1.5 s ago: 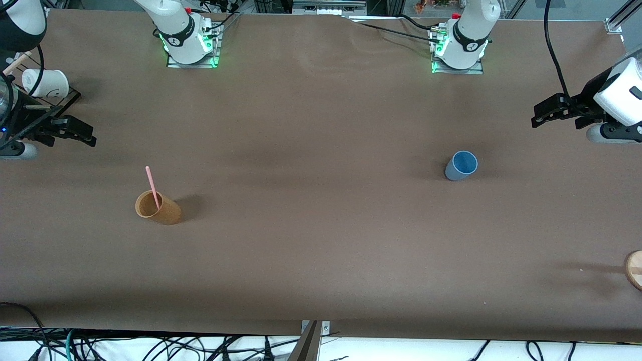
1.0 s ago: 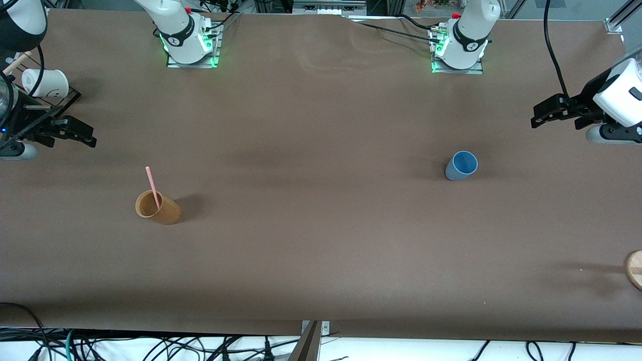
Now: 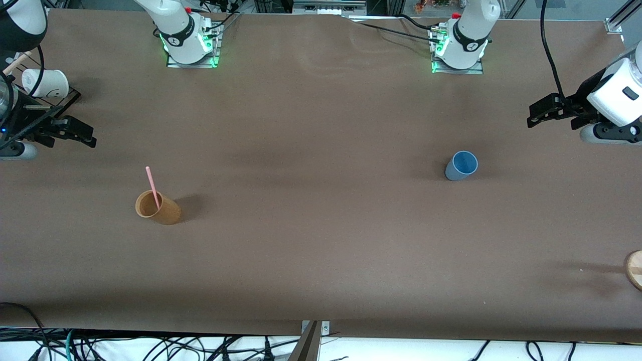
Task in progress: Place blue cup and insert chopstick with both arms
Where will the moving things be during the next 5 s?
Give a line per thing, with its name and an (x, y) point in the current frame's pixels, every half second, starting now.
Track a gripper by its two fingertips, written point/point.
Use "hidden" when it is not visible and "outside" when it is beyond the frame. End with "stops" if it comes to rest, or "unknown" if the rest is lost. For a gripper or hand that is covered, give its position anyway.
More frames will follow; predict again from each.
robot's left gripper: (530, 123)/(570, 125) (530, 123)/(570, 125) (530, 123)/(570, 125) (530, 123)/(570, 125) (530, 123)/(570, 125) (529, 124)/(569, 126) (526, 127)/(566, 129) (512, 146)/(549, 148) (491, 173)/(523, 173) (475, 171)/(504, 174) (467, 161)/(495, 164)
robot's right gripper: (55, 144)/(93, 144) (55, 144)/(93, 144) (55, 144)/(93, 144) (55, 144)/(93, 144) (55, 144)/(93, 144) (55, 144)/(93, 144) (71, 149)/(108, 149) (102, 164)/(136, 162) (122, 167)/(153, 166) (135, 169)/(162, 167) (148, 170)/(157, 170)

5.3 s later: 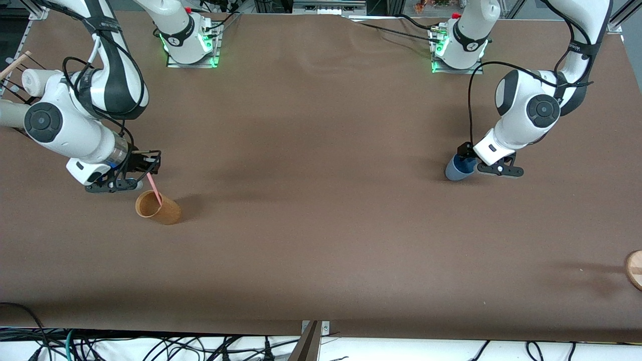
blue cup: (461, 165) (461, 165) (461, 163) (462, 165) (426, 162) (366, 159) (329, 159) hidden hidden hidden (309, 165)
pink chopstick: (156, 192) (156, 191) (152, 190) (144, 185) (137, 177) (145, 169) (166, 163) (176, 160) (187, 157) (190, 156) (194, 155)
robot's left gripper: (462, 159)/(489, 162) (461, 159)/(484, 162) (469, 162)/(473, 162) (473, 165)/(475, 165) (441, 162)/(443, 162) (371, 153)/(373, 153) (328, 152)/(329, 152) (319, 155)/(320, 155) (319, 158)/(320, 158) (316, 162)/(320, 160) (306, 167)/(328, 162)
robot's right gripper: (151, 171)/(155, 171) (151, 171)/(153, 171) (144, 169)/(146, 169) (135, 161)/(137, 161) (119, 146)/(121, 146) (125, 140)/(128, 140) (168, 131)/(170, 131) (172, 130)/(174, 130) (177, 129)/(179, 128) stops

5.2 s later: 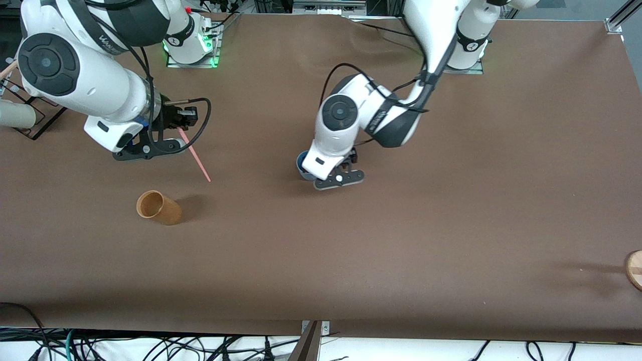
pink chopstick: (195, 154) (221, 149) (267, 145) (297, 147) (304, 149) (307, 151) (308, 152) (297, 155) stops
robot's left gripper: (313, 170)/(341, 165) (358, 184)/(391, 181) (464, 174)/(500, 172) (530, 150)/(566, 149) (546, 131)/(585, 132) (545, 128)/(585, 132) (541, 129)/(580, 133) stops
robot's right gripper: (184, 126)/(186, 126) (211, 120)/(214, 120) (261, 116)/(263, 116) (288, 121)/(290, 120) (298, 119)/(300, 119) (297, 119)/(299, 119) (295, 119)/(301, 118) (283, 121)/(312, 117) (277, 124)/(309, 120) (219, 134)/(253, 131) (149, 156)/(183, 156)

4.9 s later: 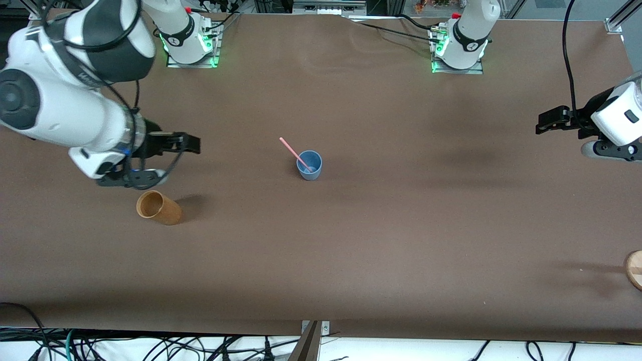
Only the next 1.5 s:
robot's right gripper: (159, 152)/(193, 151) (104, 153)/(137, 156) (61, 139)/(98, 141) (64, 132)/(101, 133)

